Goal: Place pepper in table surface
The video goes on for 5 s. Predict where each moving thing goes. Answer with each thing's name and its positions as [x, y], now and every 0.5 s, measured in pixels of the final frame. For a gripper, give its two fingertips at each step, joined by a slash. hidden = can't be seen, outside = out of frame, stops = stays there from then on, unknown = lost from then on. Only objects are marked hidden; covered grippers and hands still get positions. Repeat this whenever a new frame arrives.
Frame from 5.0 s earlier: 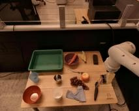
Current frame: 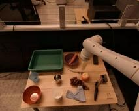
robot's right gripper: [82, 68]/[80, 55] [80, 65]/[79, 57] [79, 62]/[79, 60] [80, 62]/[80, 61] [79, 64]/[79, 61] [79, 62]/[78, 52] [79, 61]/[76, 49] [77, 60]/[74, 48] [75, 57]/[73, 51] [76, 58]/[72, 50] [75, 58]/[71, 51]

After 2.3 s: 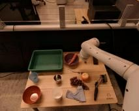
robot's right gripper: [80, 63]/[79, 57] [79, 61]/[77, 49] [78, 60]/[75, 48] [76, 58]/[73, 50] [76, 57]/[73, 51] [75, 58]/[71, 51] [75, 59]/[70, 52] [74, 59]/[70, 53] [74, 60]/[69, 54] [74, 61]/[70, 55] [73, 59]/[72, 57]

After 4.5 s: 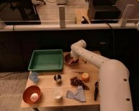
long red pepper: [73, 59] [73, 59] [73, 60] [74, 60] [75, 60] [76, 61] [75, 60] [75, 59] [76, 59] [76, 59] [77, 59]
purple bowl: [71, 59] [71, 59] [71, 59] [71, 59] [72, 59] [72, 59] [72, 58] [72, 58] [73, 57] stops
robot's right gripper: [74, 61]/[70, 55] [73, 59]/[72, 57] [73, 59]/[72, 58] [73, 59]/[72, 57] [76, 59]/[74, 56] [80, 63]/[72, 54] [79, 64]/[73, 56] [77, 61]/[75, 58] [76, 59]/[76, 59] [76, 58]/[76, 57] [78, 58]/[77, 57]

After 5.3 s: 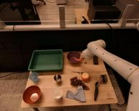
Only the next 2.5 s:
long red pepper: [79, 60] [83, 63] [84, 65] [84, 68] [84, 69] [84, 69]
robot's right gripper: [82, 60]/[81, 59] [85, 63]/[85, 62] [86, 65]/[86, 64] [86, 68]/[85, 67] [87, 72]/[83, 65] [90, 74]/[82, 63]

